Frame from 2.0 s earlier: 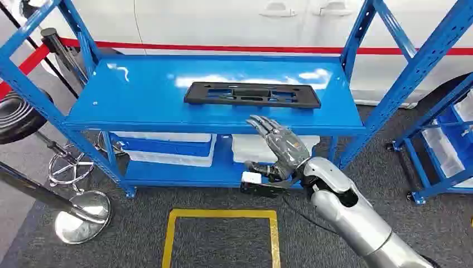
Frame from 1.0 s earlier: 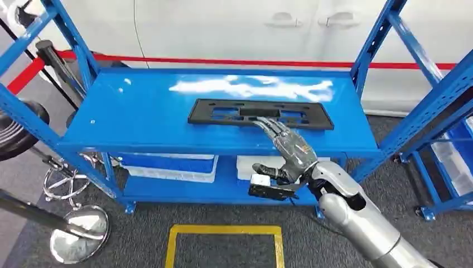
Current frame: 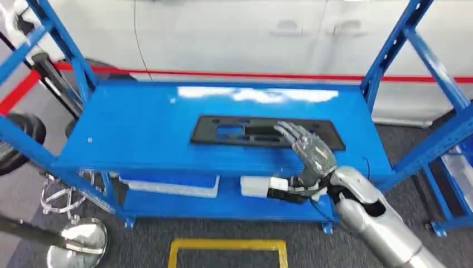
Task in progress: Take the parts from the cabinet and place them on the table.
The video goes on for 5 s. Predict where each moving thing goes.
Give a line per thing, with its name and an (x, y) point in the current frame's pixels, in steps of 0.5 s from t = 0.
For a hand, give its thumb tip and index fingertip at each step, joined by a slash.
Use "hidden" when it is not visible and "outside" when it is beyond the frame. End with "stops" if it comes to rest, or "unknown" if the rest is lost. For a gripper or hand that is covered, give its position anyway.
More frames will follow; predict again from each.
black license plate holder: (268, 133) (276, 140) (270, 147) (274, 154) (268, 161) (266, 164) (271, 166) (260, 161) (245, 149) (241, 162) (229, 182)
right robot hand: (275, 178)/(274, 127) (274, 188)/(264, 141) (270, 192)/(258, 147) (260, 194)/(251, 147) (253, 195)/(245, 149) (257, 188)/(248, 161) (260, 185)/(252, 164) (262, 183)/(251, 162) (268, 178)/(256, 153) (269, 189)/(256, 165) (263, 206)/(247, 182)

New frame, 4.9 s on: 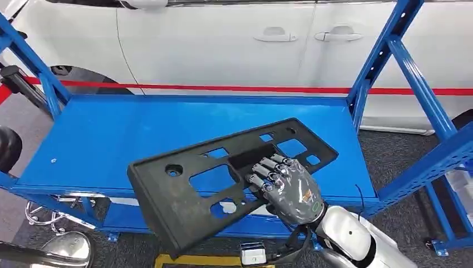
black license plate holder: (231, 178) (220, 195) (218, 196) (216, 195) (207, 194) (201, 192) (195, 190) (227, 175) (248, 164) (254, 158) (254, 154)
right robot hand: (265, 203)/(249, 178) (259, 216)/(240, 195) (258, 219)/(240, 197) (255, 219)/(236, 198) (244, 218)/(224, 197) (236, 216)/(217, 195) (228, 215)/(209, 194) (261, 201)/(243, 176) (280, 192)/(264, 165) (285, 187)/(269, 160) (285, 184)/(269, 155)

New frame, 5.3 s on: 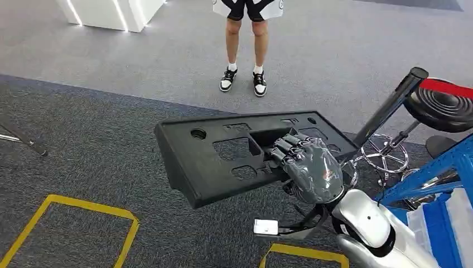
black license plate holder: (254, 152) (255, 151) (256, 151) (254, 150) (250, 146) (250, 142) (249, 138) (257, 129) (270, 120) (284, 105) (296, 91)
right robot hand: (285, 181)/(270, 153) (286, 181)/(270, 152) (286, 181)/(270, 152) (283, 179)/(266, 151) (280, 175)/(262, 148) (279, 171)/(260, 144) (278, 167)/(258, 140) (283, 155)/(264, 130) (290, 146)/(273, 119) (300, 129)/(282, 104) (306, 116)/(287, 90)

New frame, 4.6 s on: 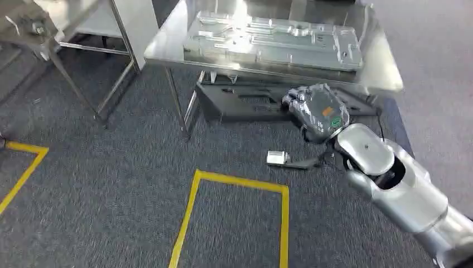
black license plate holder: (287, 102) (298, 88) (301, 85) (304, 91) (306, 98) (319, 116) (316, 129) (311, 132) (306, 129) (296, 117) (284, 103)
right robot hand: (302, 126)/(284, 101) (307, 113)/(288, 87) (307, 110)/(288, 84) (309, 116)/(292, 88) (311, 121)/(295, 93) (319, 135)/(303, 110) (303, 154)/(295, 123) (275, 165)/(272, 128) (248, 175)/(250, 131) (233, 189)/(234, 136) (231, 208)/(231, 156)

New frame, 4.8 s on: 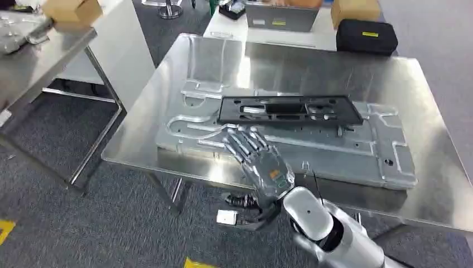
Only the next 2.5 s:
black license plate holder: (290, 110) (275, 93) (260, 76) (235, 61) (196, 52) (173, 46)
right robot hand: (224, 198)/(224, 140) (241, 224)/(243, 179) (257, 251)/(261, 219) (268, 267)/(273, 242) outside outside

